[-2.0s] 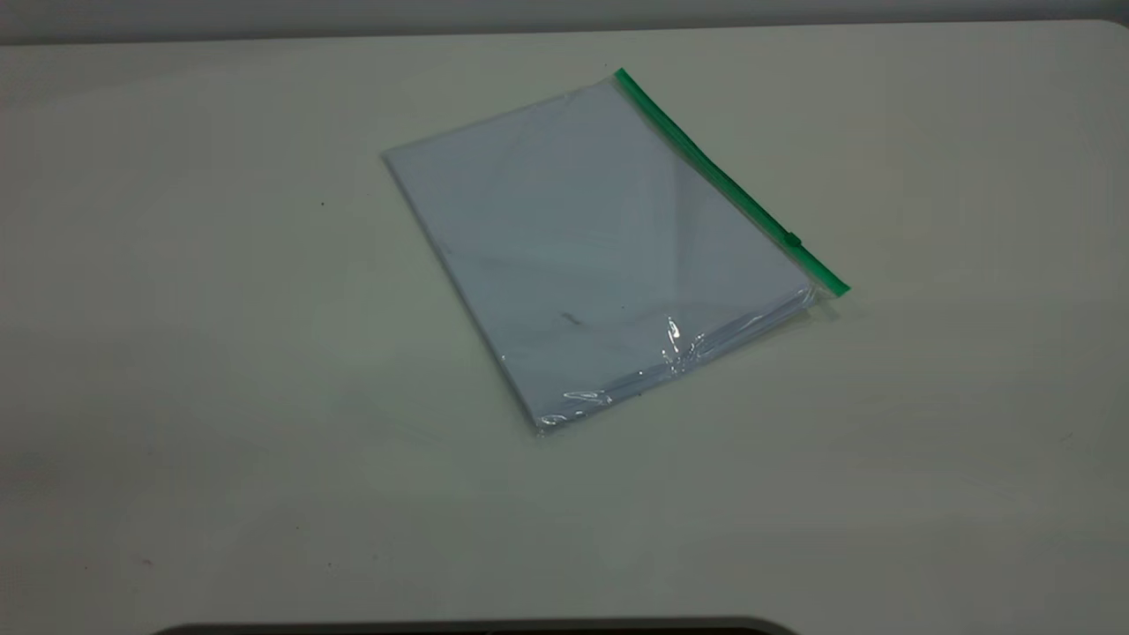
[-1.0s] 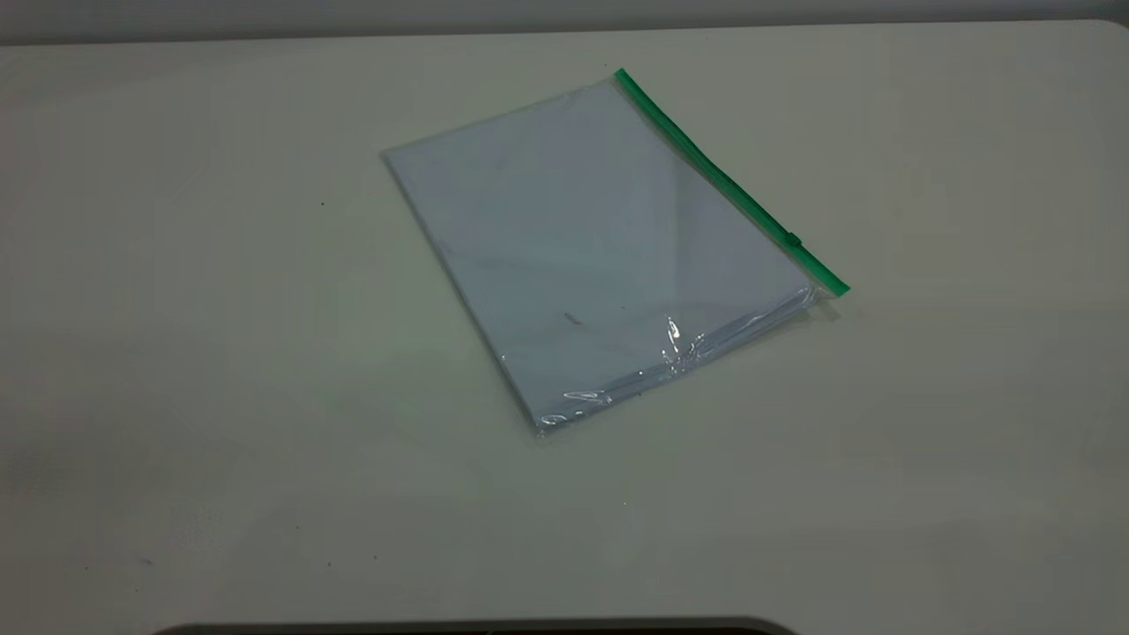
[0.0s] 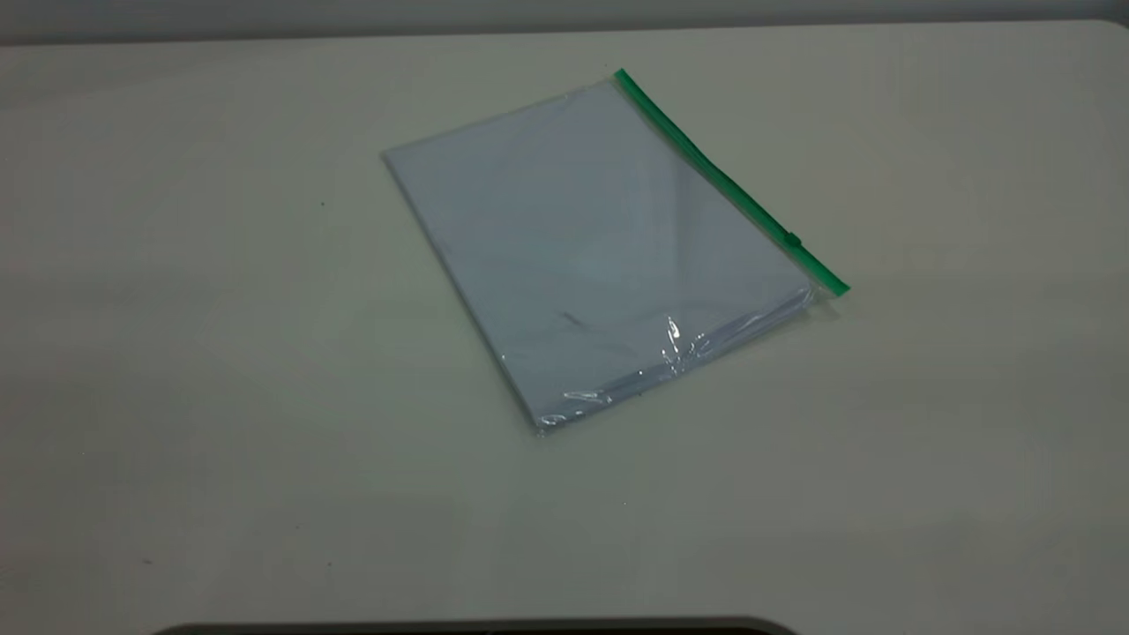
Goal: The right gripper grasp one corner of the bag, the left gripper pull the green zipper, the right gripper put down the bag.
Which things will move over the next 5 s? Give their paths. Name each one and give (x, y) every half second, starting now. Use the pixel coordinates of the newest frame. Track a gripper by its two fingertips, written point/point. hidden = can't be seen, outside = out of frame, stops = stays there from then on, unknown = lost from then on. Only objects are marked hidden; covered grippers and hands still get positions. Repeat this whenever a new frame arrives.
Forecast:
clear document bag with green zipper: (600, 242) (600, 242) (600, 242) (600, 242) (600, 242) (600, 242) (600, 242) (600, 242) (598, 242) (599, 239) (589, 214)
robot's right gripper: outside outside outside (891, 158)/(960, 186) (792, 248)/(847, 275) (836, 250)/(886, 278) (806, 272)/(848, 302) (790, 272)/(829, 304) (745, 271)/(779, 294) (751, 280)/(765, 290) (748, 220)/(750, 221)

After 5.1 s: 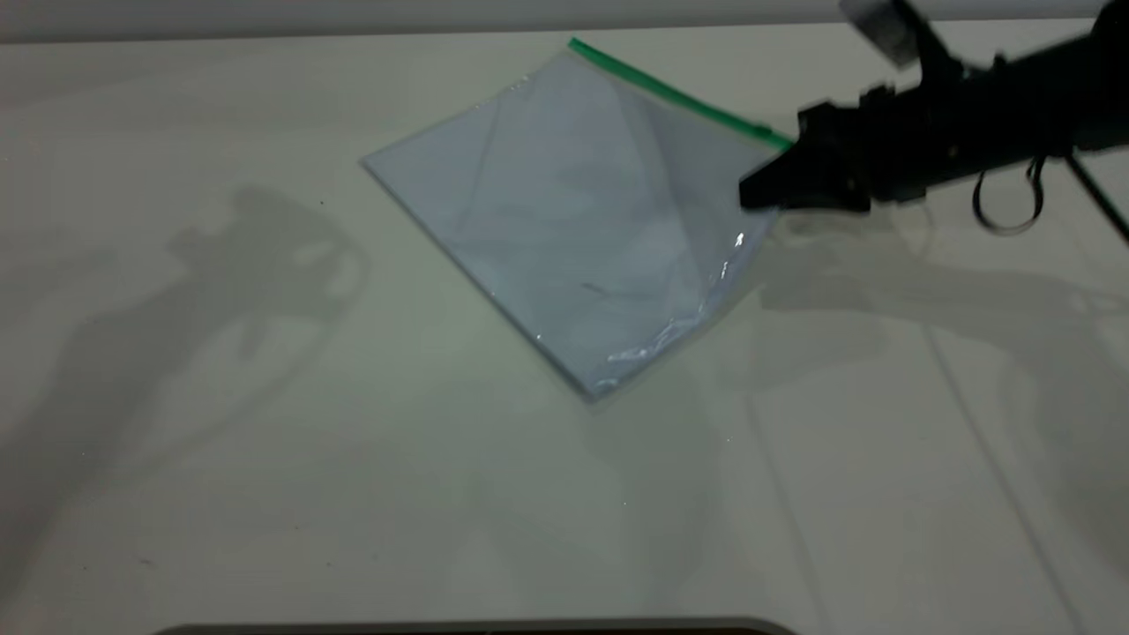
clear document bag with green zipper: (586, 206) (568, 191) (571, 198) (573, 206) (575, 211) (572, 210) (571, 209) (571, 208) (574, 205) stops
robot's left gripper: outside outside outside/(478, 3) outside/(579, 61) (643, 33)/(635, 104) (664, 21)/(662, 90) (680, 27)/(684, 91) (692, 32)/(695, 96) (702, 58)/(703, 87) (687, 62)/(687, 62) (646, 82)/(646, 82)
robot's right gripper: (749, 198)/(751, 199) (690, 139)/(693, 138) (710, 152)/(712, 151) (731, 155)/(733, 153) (720, 158)/(722, 156) (718, 144)/(721, 142) (718, 144)/(721, 142) (718, 143)/(721, 141) (718, 141)/(720, 139) (718, 138)/(720, 136) (736, 130)/(739, 129)

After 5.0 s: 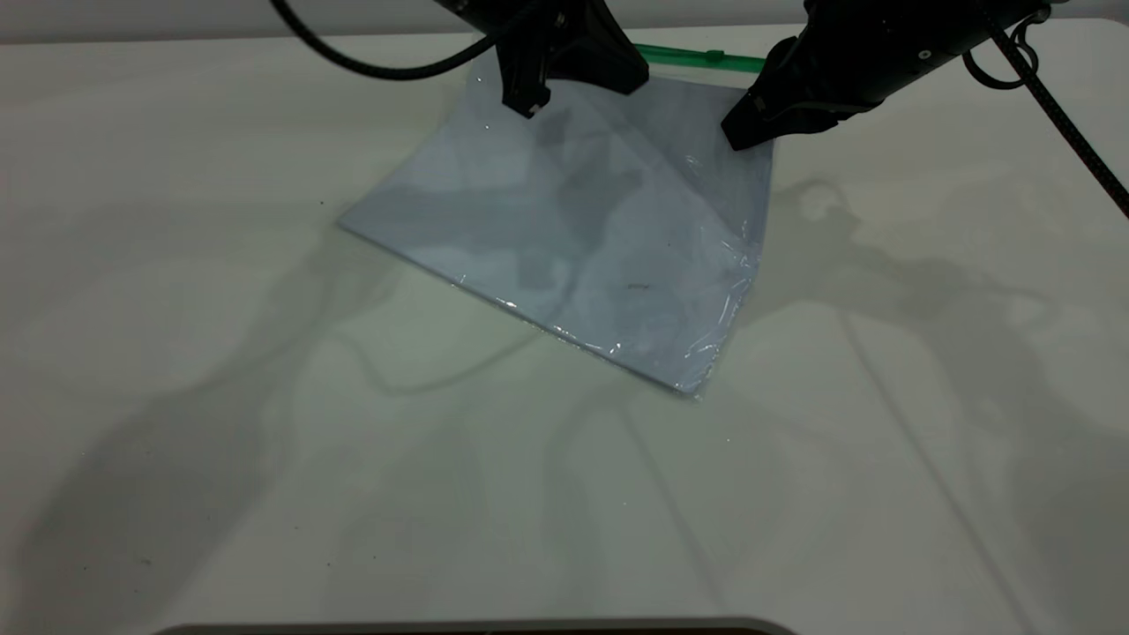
clear document bag with green zipper: (580, 199) (570, 209) (543, 220) (547, 225) (555, 224) (570, 221) (585, 217) (592, 218) (594, 222) (624, 256) (624, 267)
robot's left gripper: (644, 77)/(644, 77) (655, 62)/(653, 82) (679, 56)/(670, 106) (688, 76)/(682, 110) (670, 84)/(669, 90) (586, 56)/(586, 62) (493, 59)/(493, 64) (411, 87)/(411, 92) (384, 96)/(385, 101) (369, 89)/(375, 117) outside
robot's right gripper: (736, 130)/(739, 128) (719, 140)/(721, 139) (686, 155)/(688, 153) (690, 156)/(693, 154) (692, 149)/(695, 148) (716, 116)/(719, 115) (764, 102)/(766, 102) (766, 106)/(769, 105) (768, 107)/(771, 106) (773, 102)/(805, 100) outside

